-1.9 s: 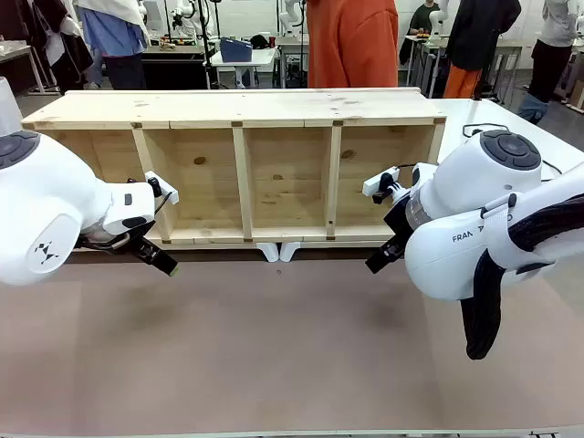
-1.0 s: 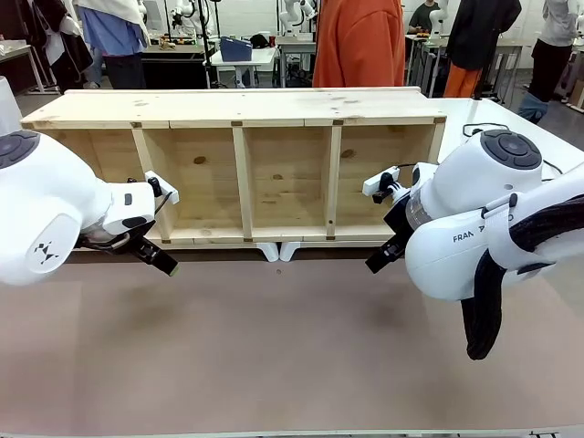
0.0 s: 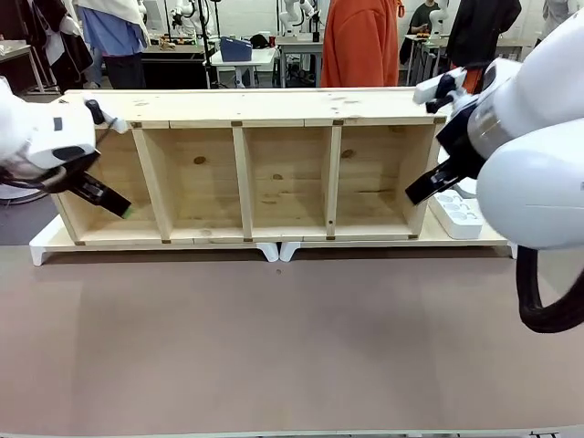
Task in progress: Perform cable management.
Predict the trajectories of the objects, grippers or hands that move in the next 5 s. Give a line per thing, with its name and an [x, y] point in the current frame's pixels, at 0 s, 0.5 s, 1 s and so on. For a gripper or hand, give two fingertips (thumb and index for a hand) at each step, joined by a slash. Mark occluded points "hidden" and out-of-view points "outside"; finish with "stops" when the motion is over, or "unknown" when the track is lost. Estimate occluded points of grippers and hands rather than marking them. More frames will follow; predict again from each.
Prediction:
black power cable with plug: hidden [513, 154] [513, 154] [513, 154] [510, 148] [493, 136] [458, 144] [330, 99] hidden hidden hidden
left gripper: [125, 217]/[130, 210] [64, 183]/[70, 175] [25, 164]/[35, 170] [3, 154]/[15, 166] stops
right gripper: [410, 199]/[412, 193] [445, 164]/[448, 168] [467, 156]/[468, 164] [480, 151]/[480, 162] stops
hand on the right: outside outside outside outside [478, 105]/[486, 105] [476, 44]/[484, 44] outside outside outside outside outside

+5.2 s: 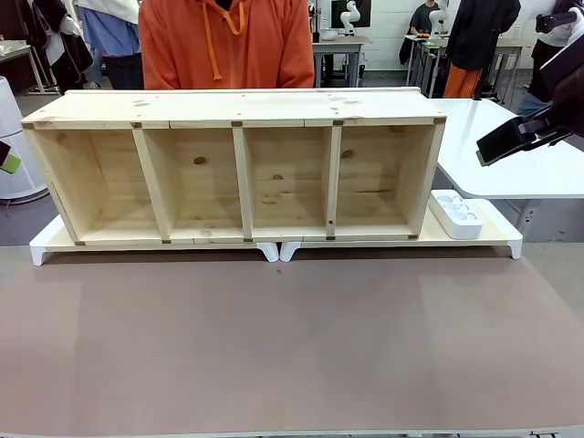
black power cable with plug: hidden hidden hidden hidden [193, 255] [189, 263] [185, 269] [177, 280] [173, 291] [170, 302] [175, 302]

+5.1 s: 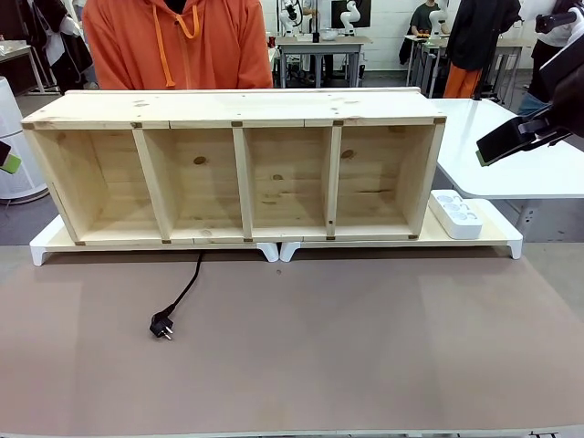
right gripper: [480, 151]/[480, 162] [479, 151]/[479, 162] [412, 151]/[418, 162] [318, 146]/[328, 159] [240, 171]/[256, 186] [186, 214]/[208, 228] [157, 251]/[186, 263] [161, 258]/[194, 266] [165, 265]/[202, 269] [165, 273]/[204, 274] [156, 281]/[198, 283]

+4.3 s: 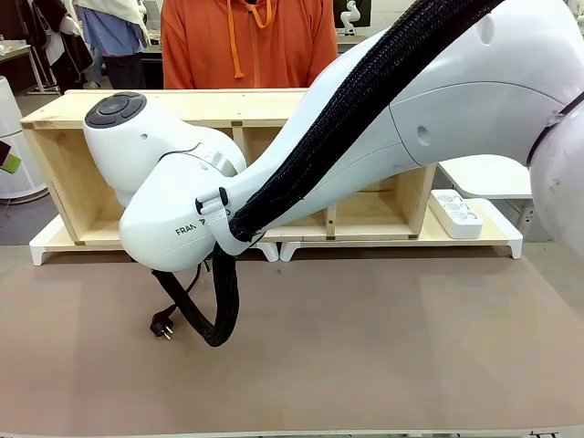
right gripper: [168, 269]/[207, 271] [159, 278]/[200, 279] [151, 286]/[194, 288] [143, 297]/[189, 299] [143, 304]/[189, 308] [143, 308]/[191, 313] [142, 308]/[191, 313] [141, 311]/[189, 316] [154, 315]/[179, 317] [160, 317]/[174, 318] [162, 318]/[173, 318]

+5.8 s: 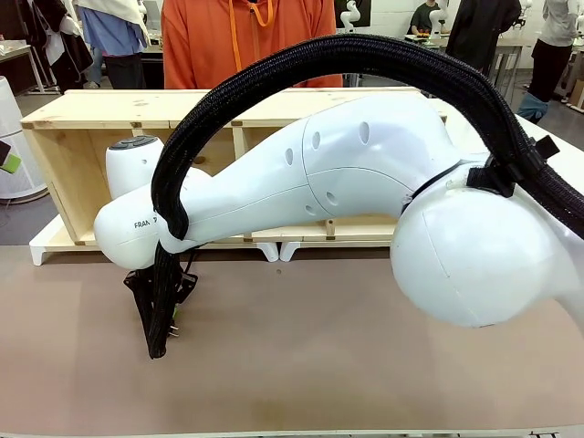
black power cable with plug: [174, 298] [174, 298] [178, 300] [195, 306] [228, 316] [245, 323] [252, 325] [282, 319] [321, 299] [344, 275] [367, 257]
right gripper: [162, 318]/[173, 318] [162, 318]/[173, 318] [166, 321]/[178, 322] [190, 330]/[202, 331] [235, 348]/[247, 349] [252, 360]/[264, 361] [260, 362]/[272, 362] [298, 362]/[310, 363] [350, 345]/[362, 348] [389, 308]/[401, 311] [433, 279]/[444, 282]

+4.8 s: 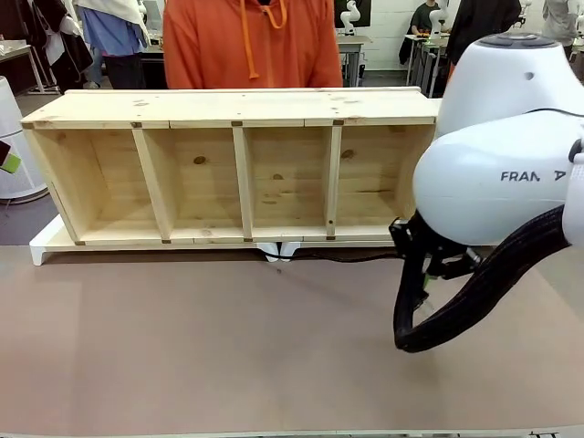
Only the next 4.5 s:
black power cable with plug: [357, 261] [383, 251] [389, 248] [397, 244] [408, 230] [401, 209] [395, 193] [392, 203] [394, 220] [395, 231]
right gripper: [413, 286]/[425, 288] [462, 268]/[473, 272] [471, 266]/[482, 270] [489, 259]/[500, 262] [515, 232]/[526, 236] [509, 194]/[519, 197] [502, 164]/[512, 167] [491, 166]/[500, 170] [477, 174]/[486, 178] [465, 178]/[474, 182]

